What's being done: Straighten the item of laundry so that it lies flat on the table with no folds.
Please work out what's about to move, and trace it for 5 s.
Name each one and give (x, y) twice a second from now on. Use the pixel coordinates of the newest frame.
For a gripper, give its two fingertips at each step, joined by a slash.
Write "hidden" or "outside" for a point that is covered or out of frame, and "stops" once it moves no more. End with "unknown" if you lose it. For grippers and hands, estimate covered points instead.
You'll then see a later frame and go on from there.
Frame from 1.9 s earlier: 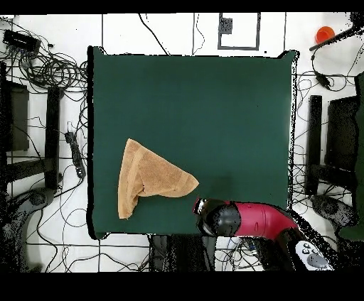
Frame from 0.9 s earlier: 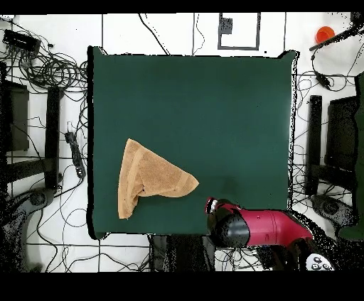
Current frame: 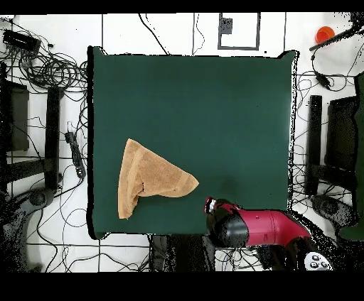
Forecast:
gripper: (215, 200)/(226, 203) (214, 199)/(225, 203) (213, 199)/(224, 202) (205, 200)/(216, 203) (204, 201)/(215, 203) (203, 201)/(214, 203) (198, 201)/(209, 203) (193, 203)/(203, 204) (189, 205)/(200, 206) stops

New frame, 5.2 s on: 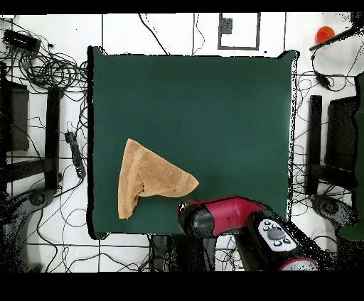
gripper: (188, 206)/(198, 207) (190, 206)/(201, 207) (191, 207)/(201, 209) (191, 209)/(201, 210) (190, 211)/(201, 213) (188, 212)/(199, 214) (189, 209)/(200, 210) (189, 200)/(200, 202) (188, 196)/(199, 198) (186, 190)/(197, 192) (184, 181)/(195, 182)

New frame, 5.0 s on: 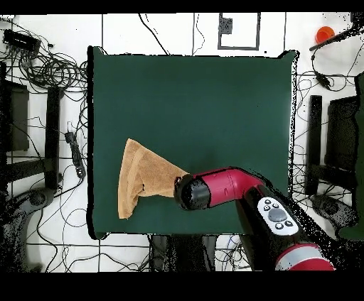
gripper: (184, 182)/(195, 183) (182, 183)/(193, 184) (181, 184)/(192, 185) (180, 184)/(190, 185) (176, 184)/(187, 185) (175, 185)/(185, 186) (174, 185)/(185, 186) (173, 185)/(183, 185) (175, 189)/(186, 189) (176, 189)/(186, 190) (179, 189)/(186, 190)

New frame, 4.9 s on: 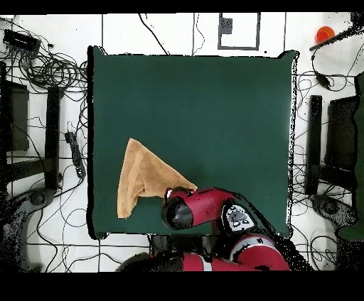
tan towel: (150, 179) (151, 179) (151, 179) (151, 180) (155, 180) (162, 181) (168, 182) (170, 181) (171, 179) (172, 178) (172, 175)
gripper: (178, 189)/(186, 190) (185, 190)/(185, 190) (185, 190)/(185, 190) (185, 189)/(185, 189) (189, 189)/(189, 189) (196, 189)/(196, 189) (202, 191)/(202, 191) (206, 188)/(206, 188) (206, 181)/(206, 181) (207, 175)/(207, 175) (208, 164)/(208, 164)

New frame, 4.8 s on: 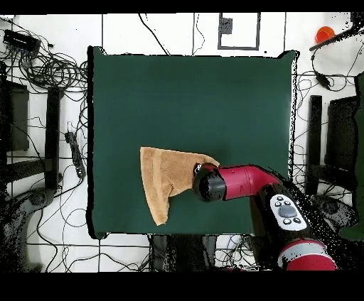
tan towel: (172, 176) (172, 173) (173, 170) (173, 168) (173, 168) (173, 168) (173, 168) (174, 167) stops
gripper: (209, 167)/(209, 167) (208, 158)/(208, 158) (209, 151)/(209, 151) (209, 148)/(209, 148) (208, 149)/(208, 149) (208, 149)/(208, 149) (208, 148)/(208, 148) (209, 147)/(209, 147) (209, 144)/(209, 144) stops

